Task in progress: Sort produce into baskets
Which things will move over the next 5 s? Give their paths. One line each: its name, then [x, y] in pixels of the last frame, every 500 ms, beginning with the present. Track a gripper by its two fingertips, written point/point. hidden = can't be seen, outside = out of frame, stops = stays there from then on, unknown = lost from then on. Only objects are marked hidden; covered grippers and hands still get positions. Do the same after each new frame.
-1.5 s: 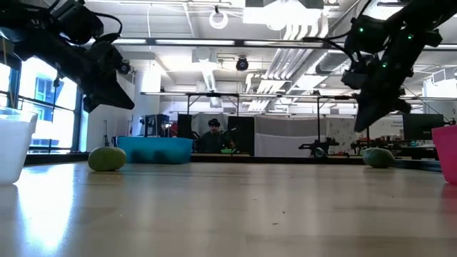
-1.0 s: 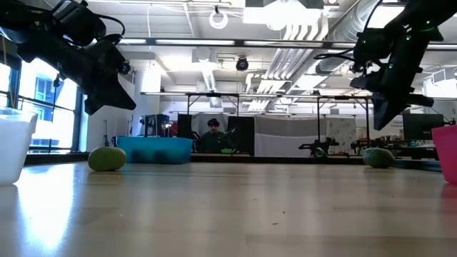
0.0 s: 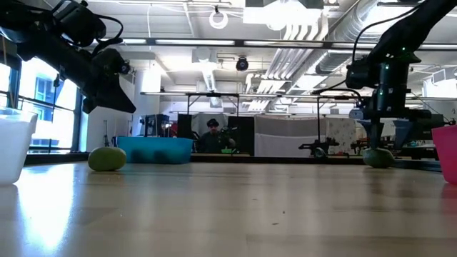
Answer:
dark green fruit: [378, 158] [378, 158] [378, 158] [378, 158] [367, 153] [294, 81] [265, 13] hidden hidden hidden hidden
robot's left gripper: [136, 111]/[136, 111] [136, 112]/[136, 111] [136, 112]/[136, 111] [136, 112]/[136, 111] [137, 110]/[137, 109] [162, 38]/[162, 37] outside outside outside outside outside
robot's right gripper: [377, 150]/[400, 149] [376, 156]/[400, 151] [371, 157]/[395, 153] [373, 166]/[394, 163] [372, 165]/[381, 164] [279, 92]/[283, 99] [254, 9]/[255, 20] outside outside outside outside/[252, 1]

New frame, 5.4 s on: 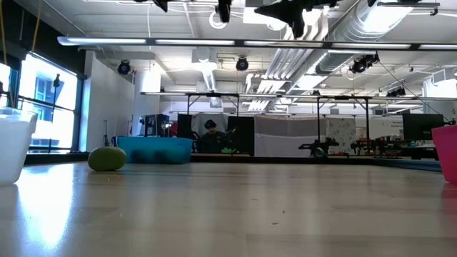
robot's left gripper: outside outside outside [23, 16]/outside outside outside outside outside [75, 88]/[68, 73] [114, 123]/[101, 114] [121, 147]/[105, 145]
robot's right gripper: outside/[253, 11] [258, 26]/[262, 41] [268, 49]/[268, 51] [268, 53]/[268, 53] [268, 56]/[268, 56] [268, 56]/[268, 56] [268, 56]/[268, 56] [268, 56]/[268, 56] [268, 57]/[268, 57] [269, 60]/[269, 60] [270, 64]/[270, 64]

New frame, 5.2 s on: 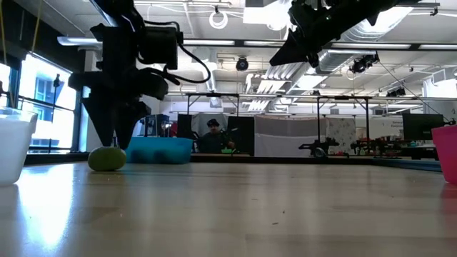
yellow-green oval fruit: [107, 159] [111, 144] [115, 128] [119, 113] hidden hidden hidden hidden hidden hidden hidden
robot's left gripper: [125, 149]/[111, 148] [127, 156]/[113, 155] [124, 163]/[113, 162] [129, 127]/[126, 124] [55, 31]/[52, 15] outside outside outside outside [152, 92]/[152, 91] [185, 103]/[185, 103]
robot's right gripper: [271, 65]/[271, 65] [272, 67]/[272, 67] [274, 70]/[274, 70] [275, 71]/[275, 71] [285, 83]/[285, 83] [285, 83]/[285, 83] [285, 83]/[285, 83] [285, 83]/[285, 83] [282, 80]/[282, 80] [282, 103]/[282, 103] [294, 116]/[294, 116]

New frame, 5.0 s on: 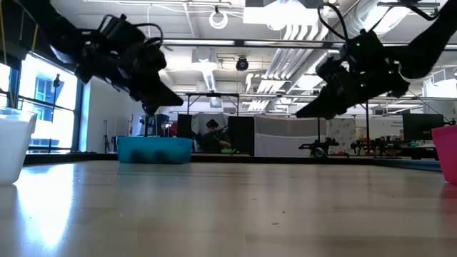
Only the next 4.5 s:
robot's left gripper: [185, 103]/[185, 103] [159, 110]/[159, 110] [137, 99]/[137, 99] [124, 78]/[124, 78] [120, 84]/[120, 84] [120, 90]/[120, 90] stops
robot's right gripper: [294, 116]/[294, 116] [321, 113]/[321, 113] [334, 92]/[334, 92] [341, 86]/[341, 86] [348, 85]/[348, 85] stops

